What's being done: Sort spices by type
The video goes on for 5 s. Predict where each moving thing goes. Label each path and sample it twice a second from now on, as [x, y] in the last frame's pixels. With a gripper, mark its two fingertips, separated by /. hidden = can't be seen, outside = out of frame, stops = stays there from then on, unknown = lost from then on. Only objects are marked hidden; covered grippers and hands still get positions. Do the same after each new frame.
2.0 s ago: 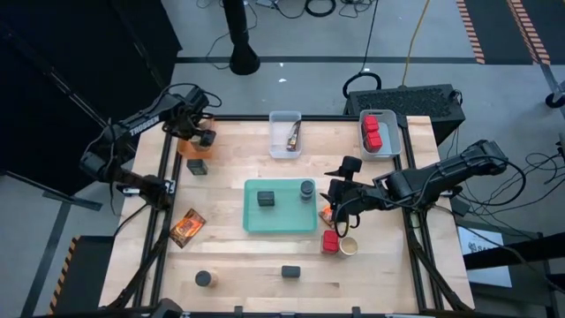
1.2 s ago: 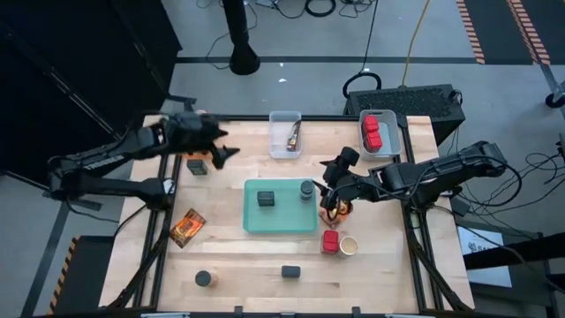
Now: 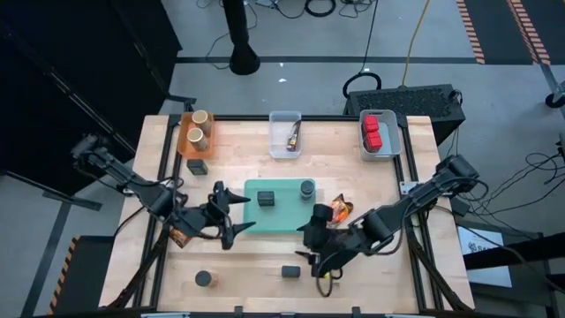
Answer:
robot's left gripper: [251, 200]/[256, 222] [248, 200]/[253, 223] [248, 199]/[253, 221] [249, 200]/[255, 223] [250, 201]/[256, 223] [249, 201]/[256, 223] [250, 201]/[256, 223] [246, 195]/[253, 217] stops
robot's right gripper: [296, 251]/[298, 231] [295, 274]/[296, 255] [293, 281]/[294, 262] [290, 285]/[291, 267] [290, 279]/[290, 272] [290, 275]/[290, 268] [285, 242]/[284, 234] [279, 226]/[278, 219] [291, 215]/[291, 209] [297, 220]/[297, 213] [302, 220]/[302, 214]

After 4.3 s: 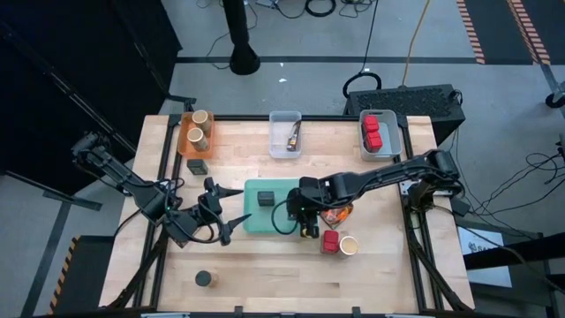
robot's left gripper: [244, 192]/[251, 214] [243, 192]/[251, 214] [243, 192]/[251, 214] [243, 192]/[251, 214] [243, 192]/[251, 214] [246, 201]/[251, 223] [245, 209]/[250, 229] [250, 213]/[255, 234] [250, 209]/[256, 230] [252, 200]/[259, 221] [251, 199]/[258, 220]
robot's right gripper: [296, 218]/[296, 211] [302, 220]/[302, 214] [302, 221]/[302, 213] [300, 222]/[300, 213] [300, 223]/[300, 212] [301, 216]/[301, 205] [308, 215]/[310, 202] [316, 215]/[319, 202] [345, 200]/[352, 190] [346, 189]/[351, 179] [348, 198]/[354, 191]

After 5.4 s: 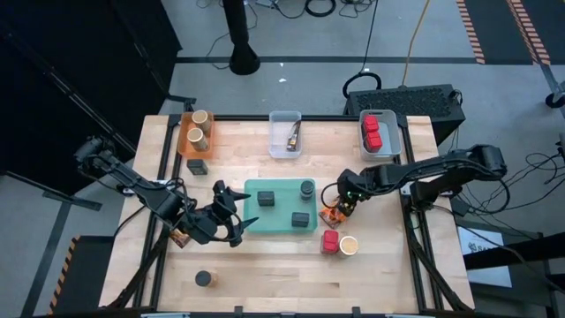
orange spice packet: [335, 211] [334, 211] [339, 204] [339, 181] [339, 179] [340, 181] [342, 184] [352, 187] [358, 189] stops
robot's left gripper: [252, 196]/[259, 217] [251, 195]/[259, 216] [252, 194]/[260, 214] [266, 205]/[270, 228] [269, 201]/[274, 223] [268, 201]/[273, 223] [269, 198]/[274, 220] [269, 193]/[275, 215] stops
robot's right gripper: [342, 201]/[350, 191] [339, 204]/[344, 196] [342, 192]/[342, 192] [340, 173]/[340, 173] [342, 167]/[342, 167] [346, 178]/[346, 178] [344, 190]/[344, 190] [356, 185]/[356, 185] [357, 181]/[365, 176] [353, 181]/[363, 175] [355, 179]/[357, 178]

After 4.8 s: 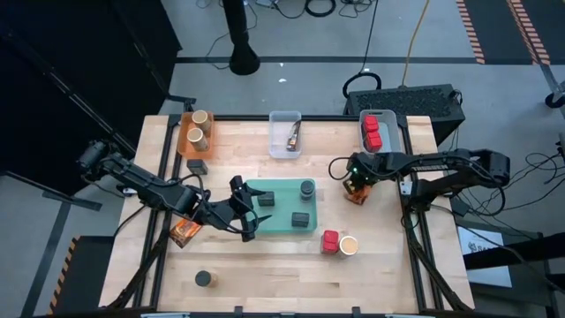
orange spice packet: [358, 189] [357, 188] [344, 182] [328, 174] [317, 174] [309, 178] stops
robot's left gripper: [267, 193]/[272, 215] [266, 193]/[272, 214] [271, 192]/[276, 214] [275, 194]/[281, 216] [284, 192]/[289, 215] [290, 185]/[297, 206] [300, 175]/[307, 196] [303, 175]/[307, 190] [304, 181]/[306, 184] [303, 181]/[303, 182] [300, 184]/[300, 185]
robot's right gripper: [355, 181]/[361, 177] [356, 178]/[356, 178] [340, 159]/[340, 159] [329, 153]/[329, 153] [314, 158]/[314, 158] [313, 162]/[313, 162] [313, 163]/[313, 163] [313, 163]/[313, 163] [313, 163]/[313, 163] [313, 163]/[313, 163] [318, 159]/[321, 155]

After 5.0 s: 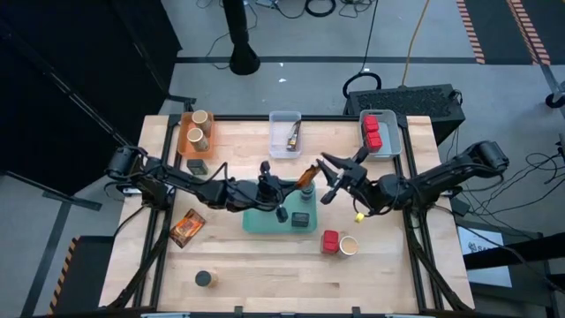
orange spice packet: [306, 178] [291, 155] [279, 134] [280, 127] [281, 127] [281, 126] [283, 125] [283, 125] [282, 132] [281, 138] [281, 138]
robot's left gripper: [300, 184]/[300, 185] [289, 167]/[289, 168] [274, 140]/[275, 141] [278, 136]/[279, 136] [277, 140]/[278, 140] [278, 133]/[279, 134] [280, 131]/[281, 131] [281, 130]/[282, 131] [279, 129]/[283, 131] [283, 134]/[286, 138] [265, 194]/[267, 200]
robot's right gripper: [318, 159]/[321, 155] [330, 155]/[335, 150] [332, 154]/[337, 149] [333, 150]/[338, 145] [333, 148]/[338, 143] [333, 147]/[338, 142] [333, 147]/[339, 142] [333, 147]/[339, 142] [333, 147]/[339, 142] [332, 148]/[338, 143] [325, 168]/[330, 162]

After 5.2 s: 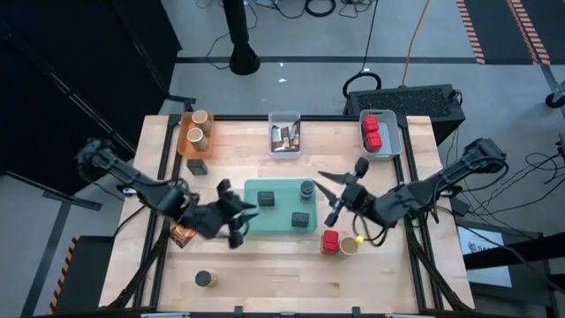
robot's left gripper: [257, 207]/[258, 214] [243, 229]/[243, 237] [239, 216]/[240, 223] [230, 213]/[230, 222] [234, 235]/[234, 243] [199, 281]/[200, 288] [188, 272]/[188, 279] [194, 270]/[193, 288] [202, 268]/[200, 292] [207, 268]/[206, 291] [207, 272]/[206, 287]
robot's right gripper: [315, 179]/[319, 172] [311, 232]/[313, 224] [369, 233]/[374, 228] [361, 224]/[364, 218] [348, 201]/[352, 194] [336, 201]/[340, 194] [330, 205]/[333, 198] [327, 211]/[330, 204] [324, 218]/[327, 211] stops

